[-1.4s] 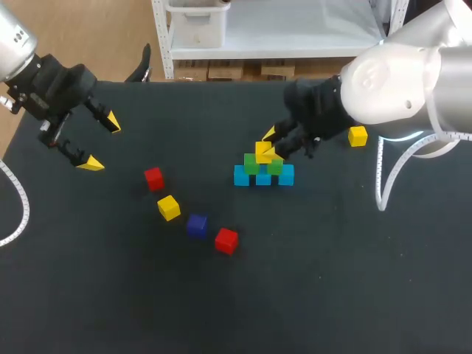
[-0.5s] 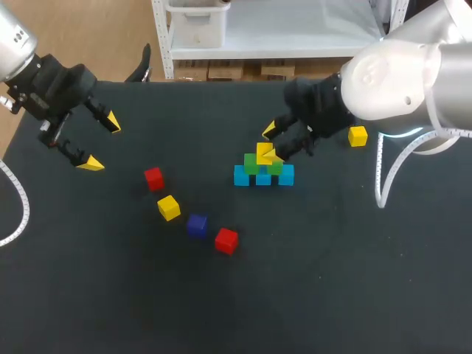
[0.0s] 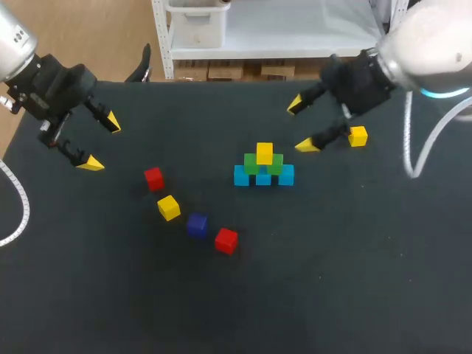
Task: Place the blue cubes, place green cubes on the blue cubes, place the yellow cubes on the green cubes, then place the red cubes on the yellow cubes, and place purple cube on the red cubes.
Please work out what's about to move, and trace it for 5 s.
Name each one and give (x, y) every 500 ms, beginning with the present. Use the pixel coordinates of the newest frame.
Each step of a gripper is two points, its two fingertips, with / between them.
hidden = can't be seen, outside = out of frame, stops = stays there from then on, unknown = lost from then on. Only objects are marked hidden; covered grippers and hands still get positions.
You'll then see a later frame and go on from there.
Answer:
yellow cube: (358, 136) (358, 136) (358, 136) (358, 136) (358, 136) (358, 136) (358, 137) (357, 133) (341, 128) (316, 135) (301, 138)
robot's right gripper: (298, 147)/(291, 113) (345, 138)/(332, 106) (379, 141)/(367, 110) (377, 142)/(364, 112) (370, 142)/(357, 113) (364, 141)/(355, 120) (361, 141)/(356, 128) (359, 138)/(356, 128) (342, 131)/(341, 121) (315, 139)/(314, 128) (301, 140)/(300, 129)

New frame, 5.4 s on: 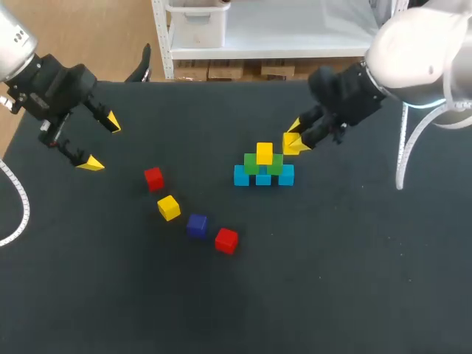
yellow cube: (291, 144) (287, 147) (283, 151) stops
robot's right gripper: (292, 147)/(291, 136) (288, 151)/(287, 140) (285, 155)/(284, 144) (283, 156)/(282, 145) (282, 156)/(281, 145) (281, 157)/(280, 146) (281, 157)/(280, 146) (281, 157)/(280, 146) (281, 158)/(279, 144) (292, 153)/(292, 122) (337, 156)/(335, 124)

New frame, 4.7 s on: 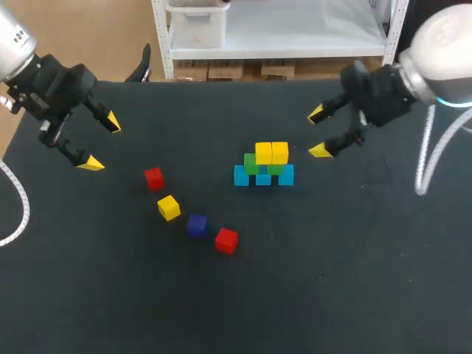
robot's left gripper: (116, 131)/(100, 166) (116, 131)/(100, 166) (116, 131)/(100, 166) (116, 131)/(100, 166) (116, 131)/(100, 166) (116, 143)/(95, 179) (157, 161)/(126, 195) (182, 178)/(146, 205) (181, 192)/(145, 218) (181, 195)/(144, 221) (185, 194)/(149, 218)
robot's right gripper: (311, 152)/(310, 121) (352, 163)/(350, 130) (390, 178)/(386, 143) (406, 179)/(398, 145) (405, 178)/(394, 144) stops

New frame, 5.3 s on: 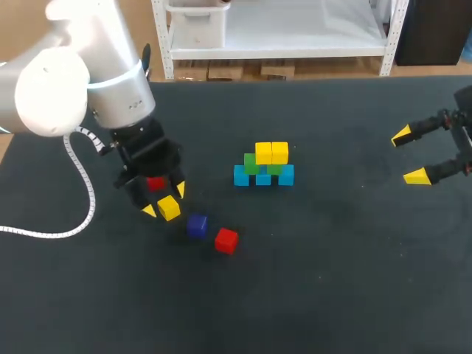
yellow cube: (169, 208) (170, 206) (176, 178) (197, 163) (217, 148) (229, 144) (238, 146) (244, 148) stops
robot's left gripper: (181, 196)/(155, 213) (174, 197)/(163, 206) (175, 171)/(170, 181) (197, 145)/(197, 156) (214, 140)/(214, 151) (225, 136)/(226, 147) (234, 139)/(234, 150) (240, 141)/(240, 152) stops

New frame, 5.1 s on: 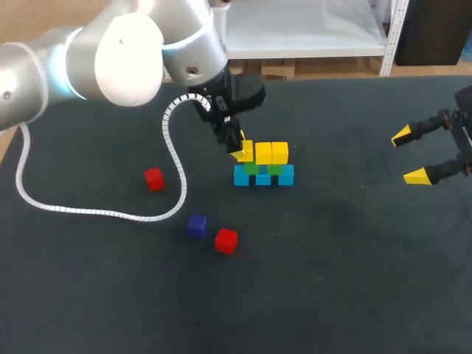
robot's left gripper: (240, 144)/(241, 154) (241, 144)/(242, 155) (242, 145)/(242, 156) (242, 145)/(243, 156) (242, 140)/(243, 161) (227, 139)/(228, 157) (226, 152)/(226, 152) (229, 153)/(229, 153) (232, 153)/(232, 153) (233, 153)/(233, 153) (232, 149)/(232, 149)

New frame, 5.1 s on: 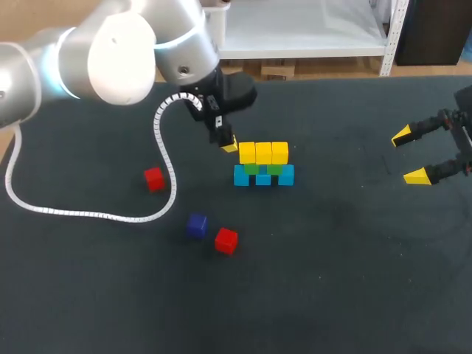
robot's left gripper: (233, 148)/(233, 148) (233, 149)/(233, 149) (234, 149)/(234, 149) (234, 149)/(234, 149) (212, 137)/(212, 142) (177, 130)/(173, 160) (141, 146)/(145, 178) (138, 160)/(146, 191) (145, 163)/(155, 190) (149, 173)/(153, 185) (155, 167)/(156, 178)

